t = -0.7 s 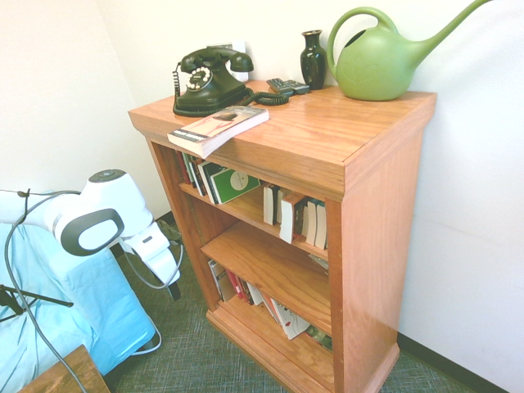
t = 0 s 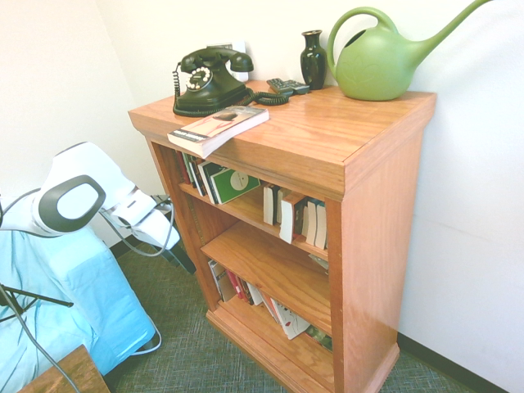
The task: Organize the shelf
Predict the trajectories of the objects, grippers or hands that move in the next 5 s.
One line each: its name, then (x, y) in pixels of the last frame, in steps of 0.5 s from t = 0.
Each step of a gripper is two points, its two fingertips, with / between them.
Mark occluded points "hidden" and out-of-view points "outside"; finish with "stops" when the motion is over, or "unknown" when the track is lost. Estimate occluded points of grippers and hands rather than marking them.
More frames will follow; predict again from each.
paperback book with bowler hat cover: (219, 129) (219, 129) (219, 129) (219, 129) (219, 129) (219, 128) (221, 128) (215, 125) (197, 129) (172, 150) (171, 189)
gripper: (191, 264)/(178, 260) (174, 207)/(172, 220) (166, 164)/(175, 188) (174, 131)/(186, 159) (194, 121)/(204, 149) (200, 119)/(208, 145) (205, 128)/(210, 142) (208, 132)/(209, 135) (178, 133)/(179, 136) (149, 157)/(150, 159) (158, 201)/(157, 202)

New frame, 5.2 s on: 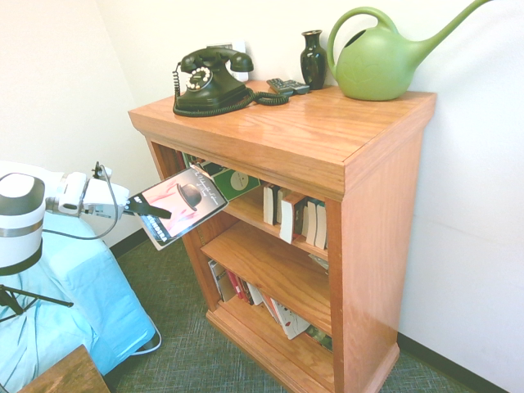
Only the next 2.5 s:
paperback book with bowler hat cover: (178, 206) (199, 213) (211, 201) (222, 193) (229, 188) (232, 187)
gripper: (167, 215)/(166, 215) (189, 224)/(188, 224) (200, 208)/(198, 207) (211, 198)/(210, 198) (220, 194)/(218, 194) (223, 192)/(222, 191)

